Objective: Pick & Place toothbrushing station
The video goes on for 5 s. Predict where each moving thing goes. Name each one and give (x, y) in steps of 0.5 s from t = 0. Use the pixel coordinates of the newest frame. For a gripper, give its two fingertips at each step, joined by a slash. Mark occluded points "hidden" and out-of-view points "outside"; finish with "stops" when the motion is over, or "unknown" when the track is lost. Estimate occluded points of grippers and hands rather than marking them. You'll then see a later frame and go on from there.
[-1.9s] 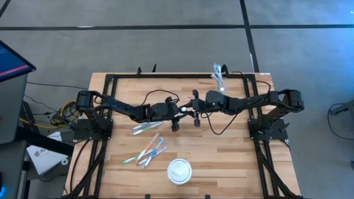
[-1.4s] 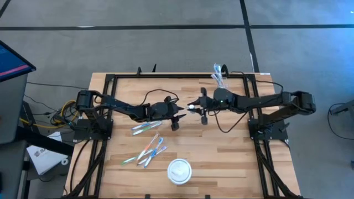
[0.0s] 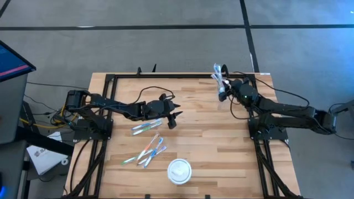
robot's left gripper: (180, 106)/(182, 111) (180, 106)/(182, 111) (180, 106)/(182, 111) (180, 106)/(182, 111) (180, 106)/(182, 111) (180, 106)/(182, 111) (179, 107)/(181, 112) (168, 114)/(170, 119) (158, 135)/(160, 139) (147, 143)/(150, 146) (142, 148)/(146, 152)
robot's right gripper: (222, 81)/(225, 80) (224, 81)/(227, 79) (224, 82)/(226, 81) (223, 83)/(226, 82) (222, 84)/(225, 83) (222, 84)/(225, 83) (222, 82)/(223, 82) (213, 89)/(214, 88) (207, 96)/(208, 94) stops

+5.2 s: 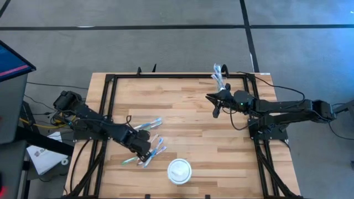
orange and white toothbrush: (147, 147) (148, 146) (148, 145) (155, 135) (166, 120) (178, 104) (186, 101) (191, 102) (193, 103) stops
robot's left gripper: (141, 150)/(144, 154) (137, 153)/(141, 157) (139, 155)/(140, 156) (144, 149)/(144, 149) (156, 132)/(156, 132) (174, 114)/(174, 114) (183, 111)/(183, 111) (187, 113)/(188, 113) (190, 113)/(190, 113) stops
robot's right gripper: (206, 97)/(206, 95) (206, 96)/(206, 95) (206, 97)/(206, 95) (206, 97)/(206, 95) (203, 99)/(204, 97) (200, 102)/(200, 100) (197, 104)/(196, 102) (197, 104)/(197, 100) (197, 104)/(196, 98) (193, 102)/(193, 99) (190, 103)/(189, 100)

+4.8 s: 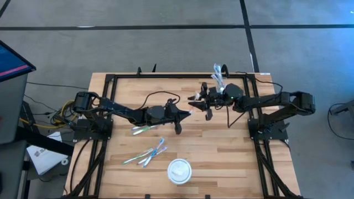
orange and white toothbrush: (194, 104) (194, 105) (194, 106) (197, 105) (205, 97) (216, 87) (224, 81) (227, 76) (225, 75) (224, 76) (223, 78)
robot's left gripper: (190, 113)/(190, 114) (190, 114)/(190, 114) (190, 114)/(190, 114) (189, 112)/(190, 114) (180, 111)/(181, 115) (176, 111)/(178, 114) stops
robot's right gripper: (188, 103)/(188, 99) (192, 104)/(191, 101) (192, 104)/(191, 101) (193, 104)/(193, 103) (202, 93)/(202, 93) (217, 80)/(217, 79) (226, 72)/(226, 72) (227, 66)/(228, 66) (226, 65)/(226, 65) (225, 67)/(225, 67) (224, 70)/(224, 70)

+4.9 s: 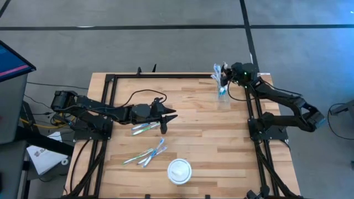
robot's left gripper: (176, 111)/(177, 115) (176, 112)/(178, 116) (176, 112)/(178, 115) (176, 112)/(178, 115) (176, 112)/(178, 115) (176, 112)/(178, 115) (176, 112)/(178, 115) (174, 116)/(175, 119) (165, 121)/(166, 124) (153, 123)/(155, 126) (149, 125)/(150, 128)
robot's right gripper: (223, 69)/(223, 69) (225, 72)/(225, 72) (225, 74)/(226, 73) (225, 74)/(225, 74) (222, 75)/(224, 73) (221, 73)/(226, 71) (223, 71)/(227, 68) (219, 81)/(221, 76) (210, 98)/(210, 94) (206, 105)/(206, 100) (205, 105)/(205, 101)

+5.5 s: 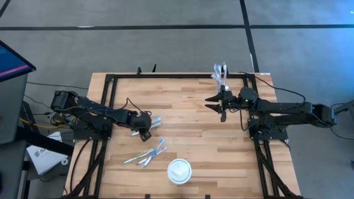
green and white toothbrush: (146, 129) (147, 130) (150, 129) (159, 120) (169, 113) (173, 109) (175, 109) (176, 109) (177, 109) (177, 109) (181, 109)
robot's left gripper: (145, 127)/(147, 130) (147, 128)/(147, 129) (151, 129)/(151, 130) (160, 119)/(160, 119) (171, 111)/(171, 111) (175, 108)/(176, 109) (177, 108)/(177, 108) (178, 108)/(178, 109) (178, 108)/(178, 109) (178, 108)/(178, 108) (183, 109)/(183, 109)
robot's right gripper: (205, 105)/(205, 100) (205, 105)/(205, 100) (205, 105)/(205, 101) (205, 105)/(205, 100) (200, 106)/(200, 102) (193, 107)/(193, 102) (184, 107)/(184, 102) stops

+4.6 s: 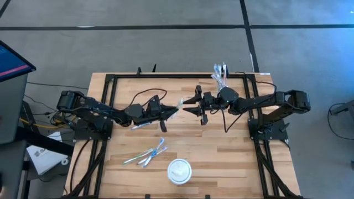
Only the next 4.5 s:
green and white toothbrush: (177, 109) (183, 109) (183, 110) (184, 110) (191, 106) (202, 100) (211, 96) (219, 92) (227, 88) (226, 91)
robot's right gripper: (183, 109)/(182, 104) (183, 109)/(182, 104) (183, 106)/(183, 106) (183, 106)/(183, 106) (186, 105)/(186, 105) (200, 96)/(200, 95) (215, 88)/(215, 88) (227, 84)/(227, 84) (228, 83)/(228, 83) (227, 86)/(227, 86)

